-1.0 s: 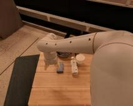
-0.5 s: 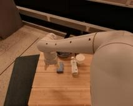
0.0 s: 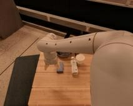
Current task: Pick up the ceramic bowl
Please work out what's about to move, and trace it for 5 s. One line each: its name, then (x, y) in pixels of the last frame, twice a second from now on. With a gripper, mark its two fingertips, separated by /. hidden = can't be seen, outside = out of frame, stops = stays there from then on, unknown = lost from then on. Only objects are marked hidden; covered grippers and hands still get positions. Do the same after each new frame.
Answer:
robot's right gripper: (47, 70)/(60, 68) (47, 70)/(60, 68) (47, 70)/(60, 68) (47, 64)/(60, 63) (53, 55)/(64, 55) (56, 52)/(67, 52) (57, 52)/(68, 51) (63, 45)/(73, 44) (66, 44)/(75, 44) (68, 47)/(77, 48) (68, 50)/(77, 51)

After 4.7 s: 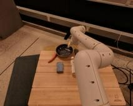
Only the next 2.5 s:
dark ceramic bowl: (64, 51) (64, 51) (64, 51) (64, 49) (64, 47) (64, 46)
robot's right gripper: (68, 48)/(77, 50) (68, 50)/(77, 52) (69, 52)/(74, 53) (73, 51)/(73, 51) (72, 46)/(73, 46) (68, 37)/(69, 37)

